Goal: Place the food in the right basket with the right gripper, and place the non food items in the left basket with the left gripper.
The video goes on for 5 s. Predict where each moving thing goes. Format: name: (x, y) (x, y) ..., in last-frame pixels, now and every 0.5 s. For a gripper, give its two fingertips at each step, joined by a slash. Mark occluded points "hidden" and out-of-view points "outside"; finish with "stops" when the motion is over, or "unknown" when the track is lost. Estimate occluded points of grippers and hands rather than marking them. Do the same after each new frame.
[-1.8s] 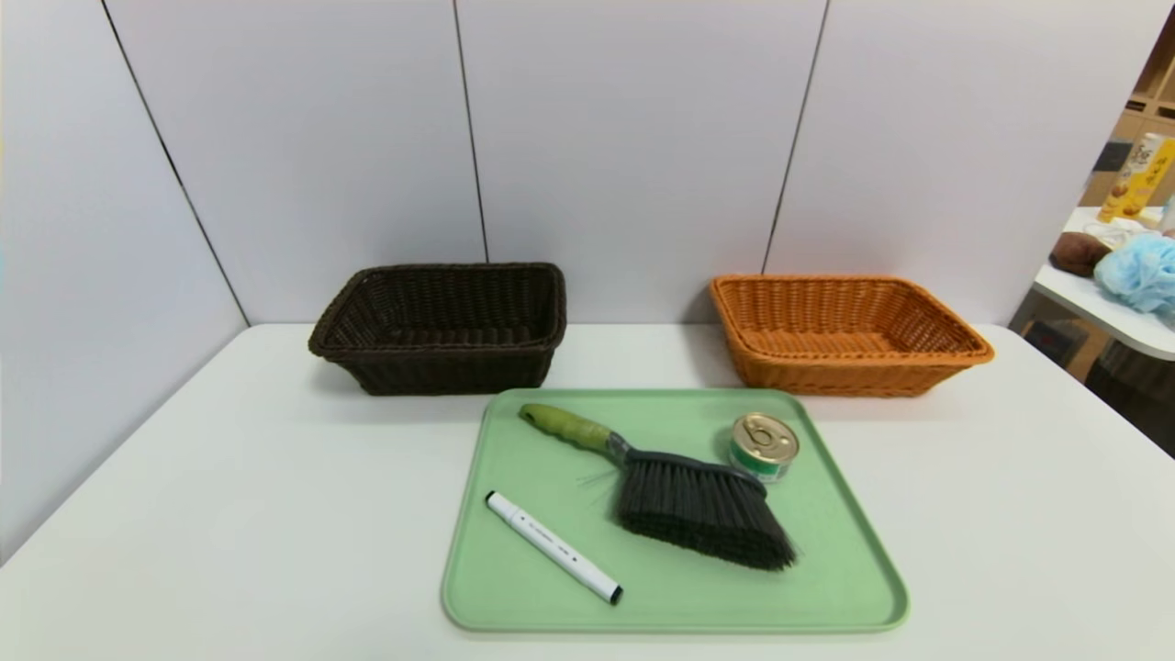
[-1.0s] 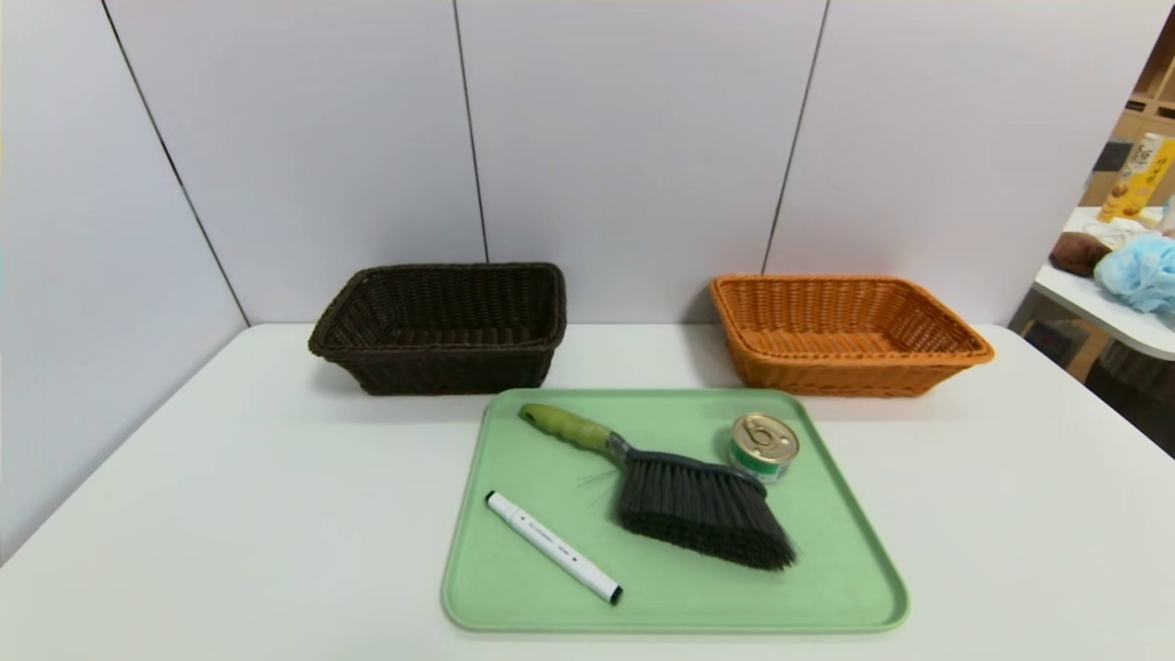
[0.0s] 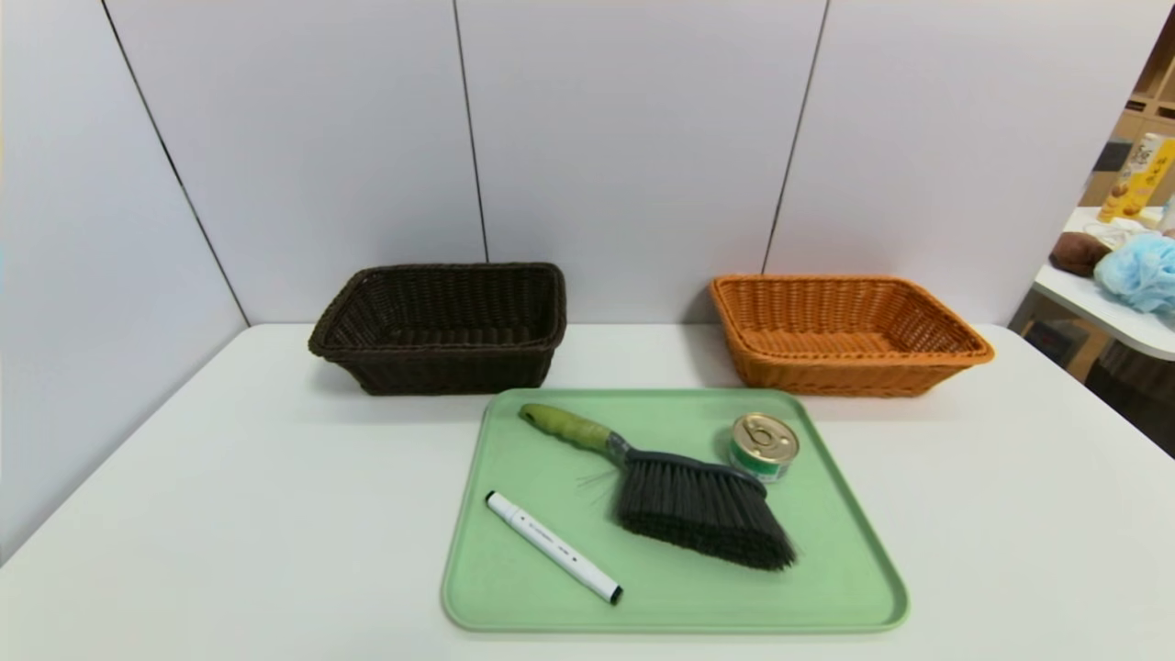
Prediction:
robot's left gripper: outside outside outside/(31, 511) (134, 332)/(228, 367) (371, 391)/(440, 447) (449, 422)/(523, 471) (438, 424)/(538, 449) (450, 462)/(557, 472) (449, 506)/(561, 507) (447, 470)/(551, 504) (458, 414)/(506, 495)
robot's right gripper: outside outside outside (1125, 541)/outside (998, 483)/(1065, 444) (937, 465)/(994, 423) (920, 472)/(977, 434) (919, 474)/(978, 438) stops

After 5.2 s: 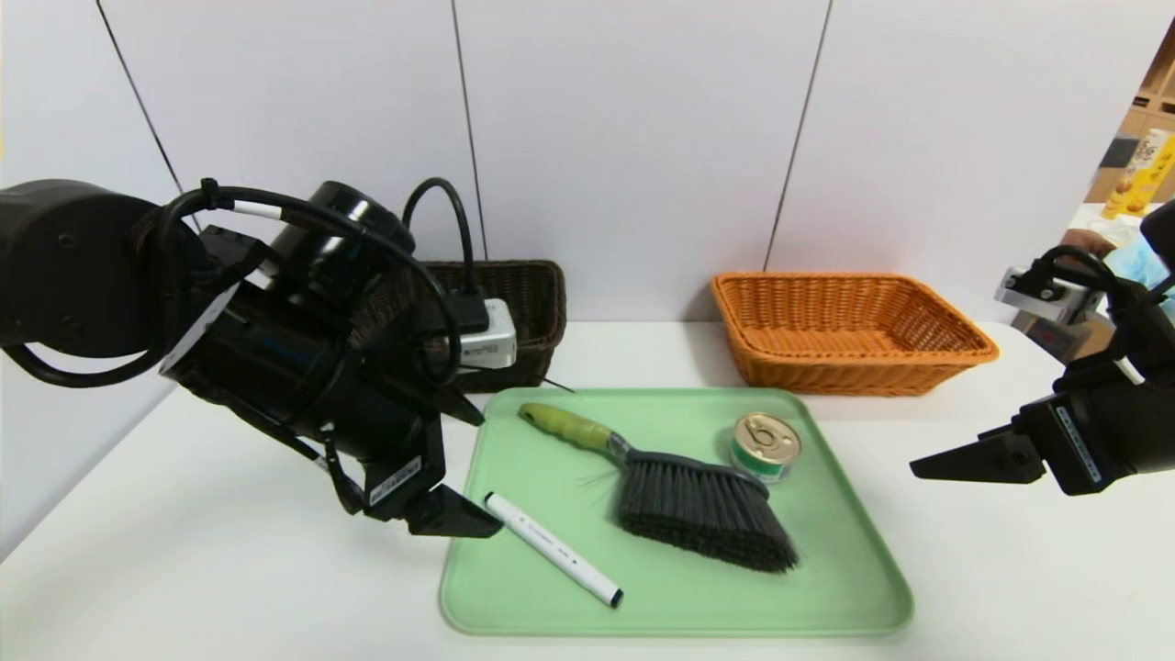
robot's left gripper: (482, 423)/(497, 524) (547, 471)/(510, 591) (578, 486)/(546, 593) (576, 492)/(545, 595) (562, 485)/(533, 585) (557, 485)/(526, 584) (565, 501)/(532, 600) (573, 493)/(543, 589) (574, 494)/(543, 590) (582, 489)/(554, 585) (575, 499)/(545, 596)

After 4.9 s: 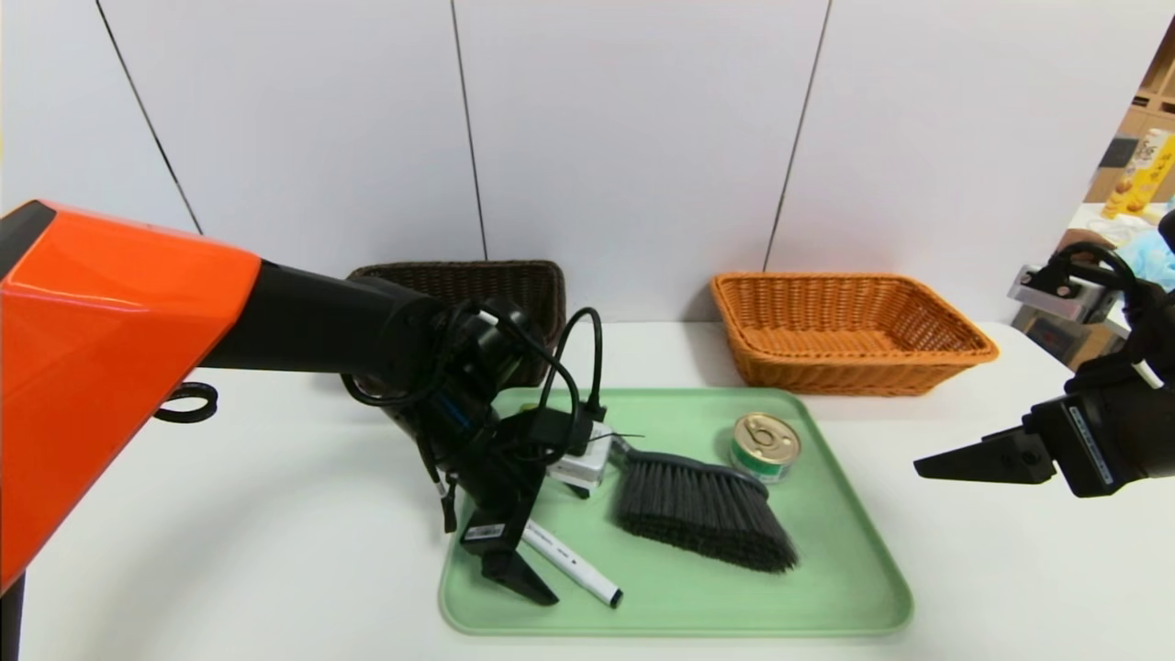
white marker pen: (553, 547) (553, 547) (553, 547) (554, 543) (545, 496) (497, 367) (455, 281) (437, 307) hidden hidden hidden
robot's left gripper: (577, 496)/(548, 594) (574, 497)/(544, 594) (569, 514)/(551, 574) (559, 539)/(557, 547) (546, 489)/(544, 497) (498, 348)/(498, 356) (455, 273)/(456, 279) (439, 305)/(440, 310) (442, 297)/(445, 307) (437, 276)/(451, 314) (479, 263)/(506, 313)
robot's right gripper: (928, 474)/(989, 444) (928, 474)/(989, 444) (929, 473)/(990, 443) (929, 473)/(990, 444) (933, 472)/(994, 442) (933, 475)/(995, 445) (940, 479)/(1003, 450) (946, 478)/(1007, 448) (949, 481)/(1010, 450) stops

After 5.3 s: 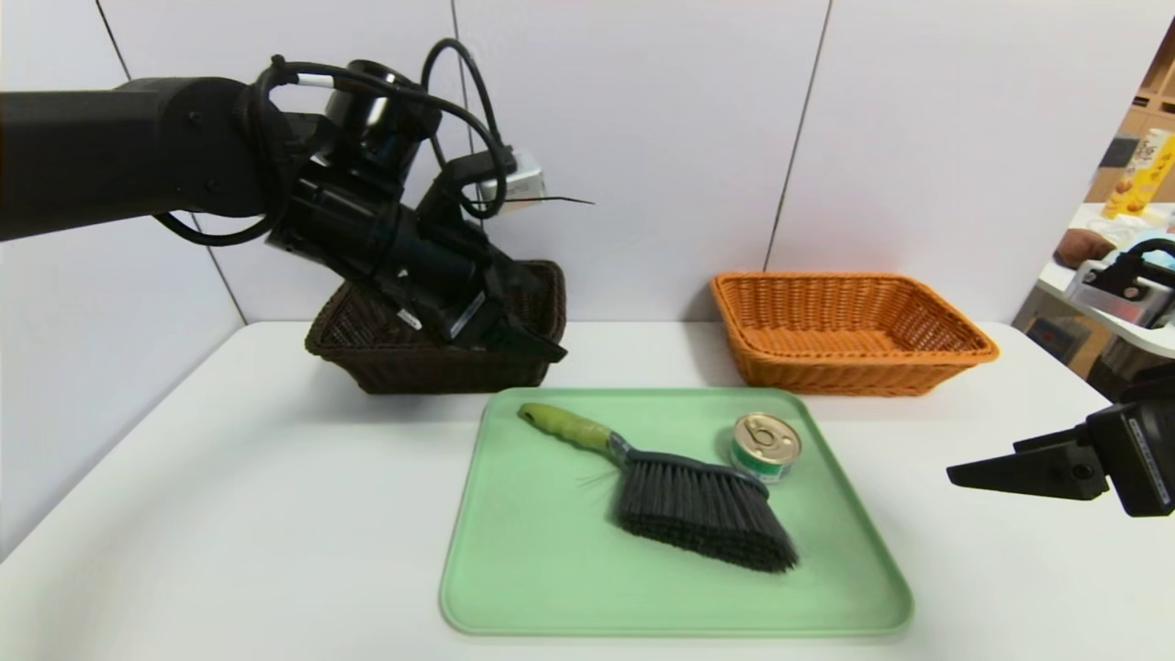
robot's left gripper: (538, 286)/(565, 349) (566, 314)/(591, 386) (572, 363)/(590, 438) (578, 398)/(573, 481) (594, 396)/(587, 474) (590, 405)/(586, 479) (587, 410)/(590, 481) (588, 414)/(591, 484) (588, 425)/(590, 474) (587, 438)/(588, 458) (585, 432)/(586, 451)
robot's right gripper: (961, 482)/(1021, 451) (971, 488)/(1032, 457) (975, 494)/(1036, 462) (975, 500)/(1036, 468) (978, 511)/(1039, 478) (978, 521)/(1040, 487) stops

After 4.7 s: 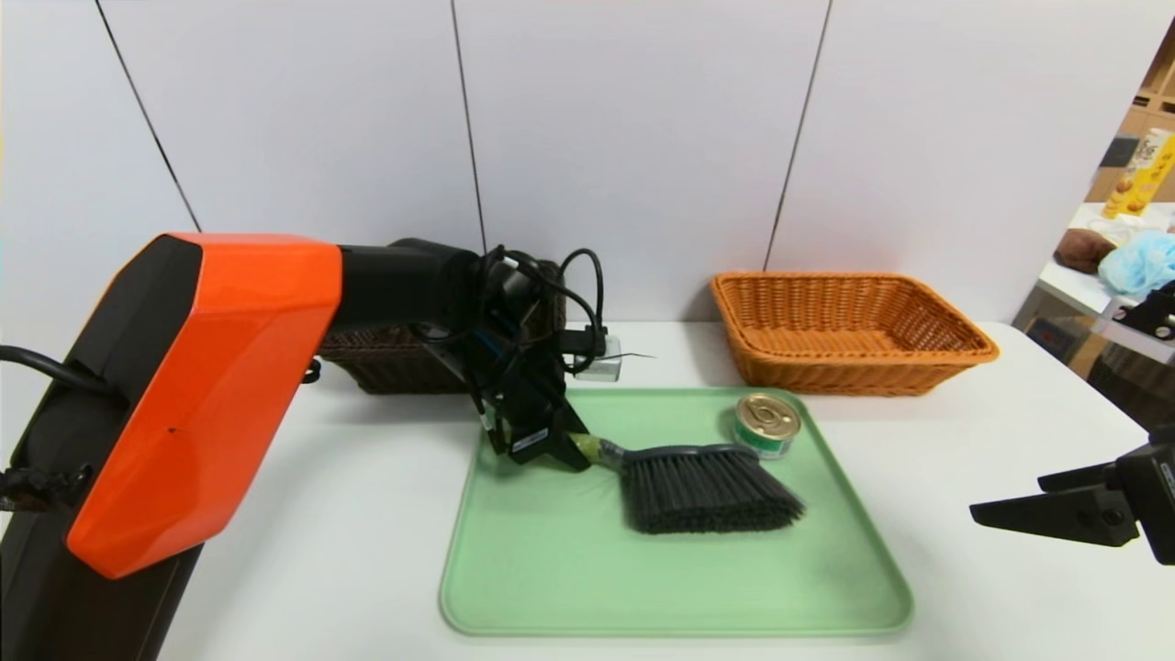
robot's left gripper: (586, 438)/(587, 458) (583, 438)/(583, 444) (580, 436)/(580, 437) (580, 422)/(580, 437) (579, 401)/(579, 454) (559, 407)/(554, 476) (549, 418)/(543, 491) (557, 426)/(551, 501) stops
robot's right gripper: (983, 521)/(1045, 487) (989, 519)/(1051, 485) (994, 519)/(1055, 483) (995, 518)/(1055, 482) (998, 517)/(1059, 480) (1002, 524)/(1063, 487) (1009, 535)/(1069, 496) stops

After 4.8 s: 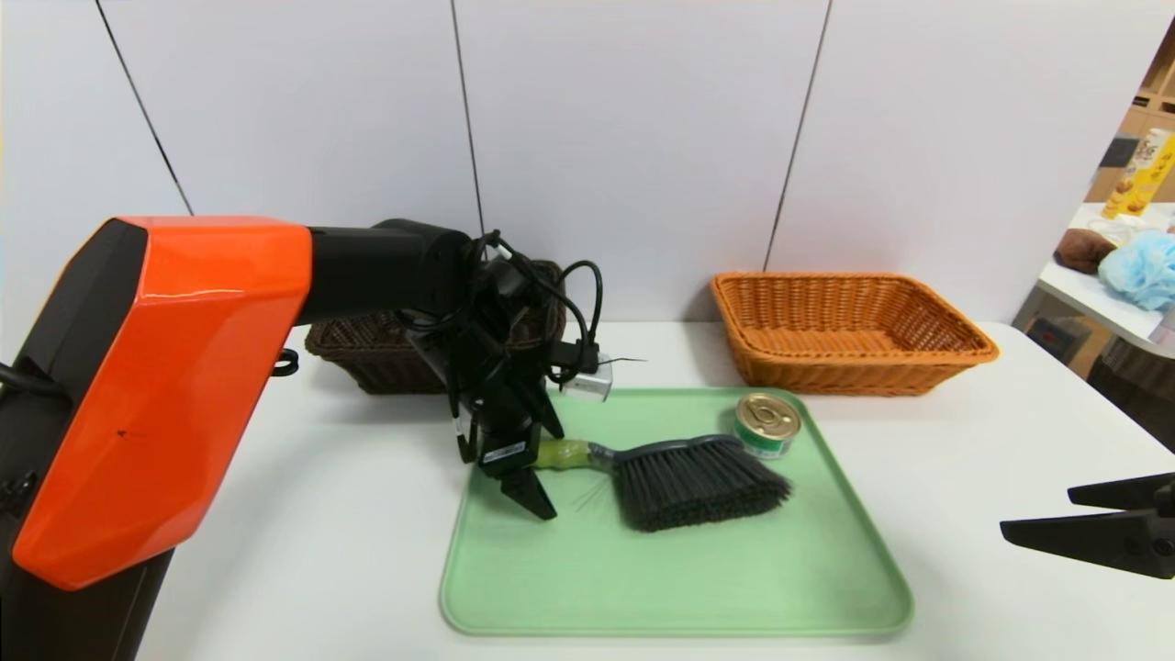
hand brush with green handle: (657, 476) (657, 476) (657, 476) (657, 476) (657, 476) (657, 484) (661, 477) (660, 456) (639, 406) (595, 347) (516, 279)
robot's left gripper: (558, 433)/(555, 508) (559, 432)/(555, 506) (558, 432)/(554, 507) (558, 434)/(553, 508) (557, 445)/(554, 493) (558, 461)/(557, 478) (557, 451)/(556, 468) (554, 431)/(552, 449) (533, 397)/(532, 415) (485, 332)/(485, 351) (399, 282)/(402, 298)

